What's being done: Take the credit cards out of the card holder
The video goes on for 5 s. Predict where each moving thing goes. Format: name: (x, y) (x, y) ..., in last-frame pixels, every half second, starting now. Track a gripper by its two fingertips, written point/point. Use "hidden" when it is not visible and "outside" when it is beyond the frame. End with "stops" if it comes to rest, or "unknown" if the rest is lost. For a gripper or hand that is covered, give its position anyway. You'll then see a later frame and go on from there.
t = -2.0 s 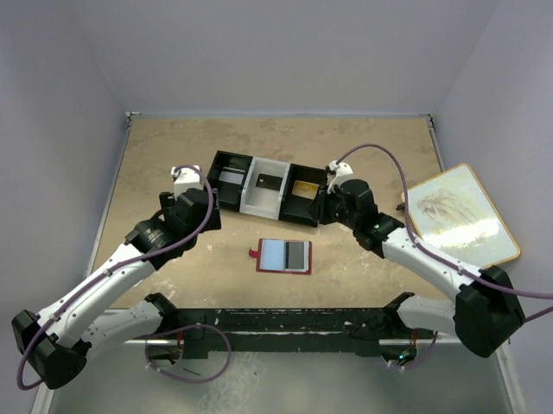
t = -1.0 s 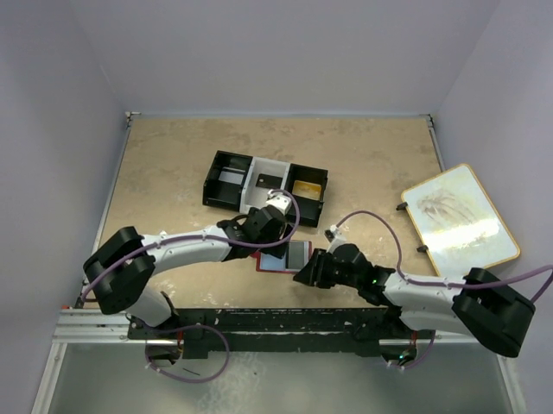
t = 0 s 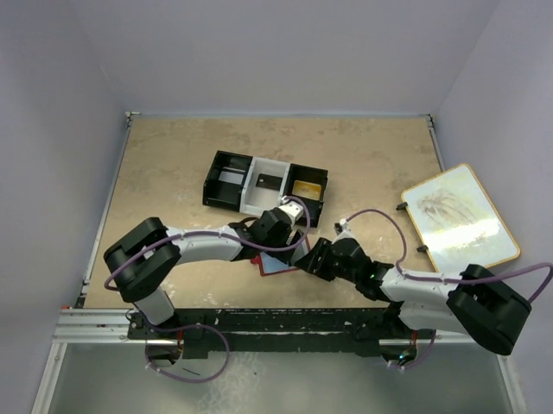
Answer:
black credit card: (296, 253) (295, 248) (286, 252) (278, 255) (275, 257) (273, 260) (273, 261) (274, 262) (276, 263) (277, 265) (280, 267)
robot's left gripper: (272, 243)/(292, 255) (270, 260)/(289, 269) (272, 280)/(291, 285) (281, 287)/(300, 293) (256, 262)/(273, 266) (258, 251)/(270, 253) (263, 255)/(272, 257) (264, 257)/(269, 258) (263, 257)/(268, 258) (262, 258)/(267, 259) (264, 254)/(276, 257)
robot's right gripper: (296, 263)/(305, 267) (299, 255)/(308, 258) (285, 248)/(294, 247) (276, 239)/(285, 235) (283, 256)/(291, 256) (274, 261)/(280, 263) (277, 264)/(282, 267) (279, 263)/(283, 266) (280, 263)/(280, 263) (285, 266)/(285, 266) (287, 267)/(289, 269)

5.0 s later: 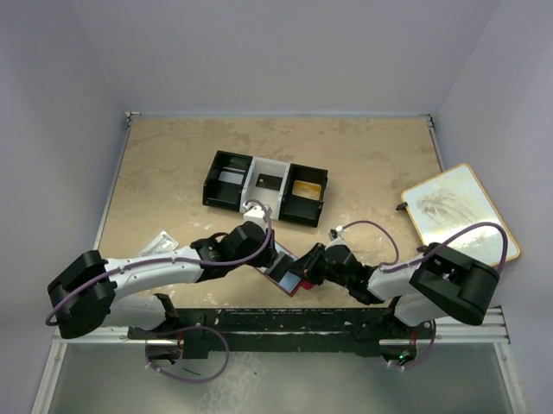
black credit card: (280, 267) (280, 267) (280, 267) (280, 267) (281, 267) (285, 264) (297, 249) (294, 228) (279, 205) (265, 201) hidden
robot's left gripper: (266, 253)/(277, 256) (266, 262)/(273, 263) (266, 262)/(272, 263) (266, 262)/(271, 263) (265, 262)/(270, 263) (259, 260)/(264, 261) (247, 250)/(257, 252) (223, 223)/(251, 228) (175, 211)/(206, 208) (167, 210)/(198, 205) (168, 210)/(199, 206)
robot's right gripper: (287, 266)/(289, 268) (282, 265)/(285, 268) (280, 267)/(280, 267) (284, 269)/(284, 269) (282, 269)/(282, 269) (288, 266)/(288, 266) (301, 250)/(301, 250) (297, 230)/(297, 230) (281, 207)/(281, 207) (268, 197)/(268, 197) (280, 196)/(280, 196)

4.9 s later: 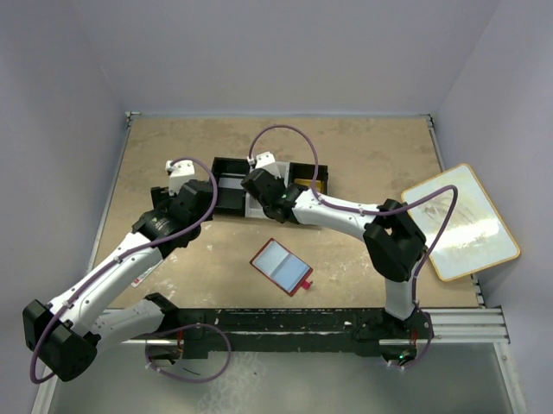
robot's right gripper: (278, 197)/(278, 197) (279, 192)/(279, 192) (273, 183)/(273, 183) (264, 186)/(264, 186) (261, 197)/(261, 197) (258, 197)/(258, 197) (265, 190)/(265, 190) (271, 175)/(271, 175) (269, 181)/(269, 181) (271, 183)/(271, 183) (271, 189)/(272, 185)

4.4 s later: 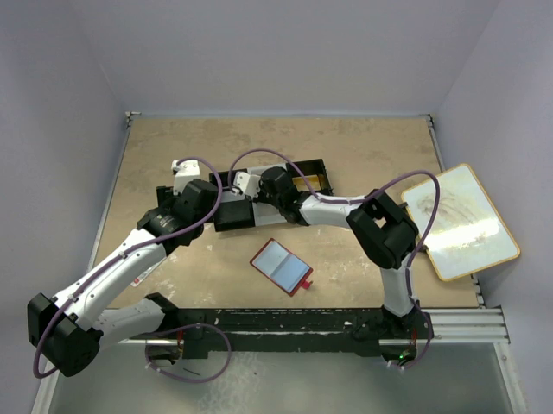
red card holder: (281, 267) (281, 267) (281, 267) (281, 267) (281, 267) (281, 267) (278, 265) (277, 264) (276, 262) (273, 260) (267, 259)
robot's right gripper: (270, 184)/(270, 184) (271, 189)/(272, 185) (271, 187)/(273, 183) (282, 166)/(292, 161) (277, 236)/(290, 236) (279, 271)/(300, 275) (277, 270)/(300, 276) (272, 266)/(297, 273) (281, 268)/(296, 271) (278, 260)/(291, 260) (272, 257)/(292, 254)

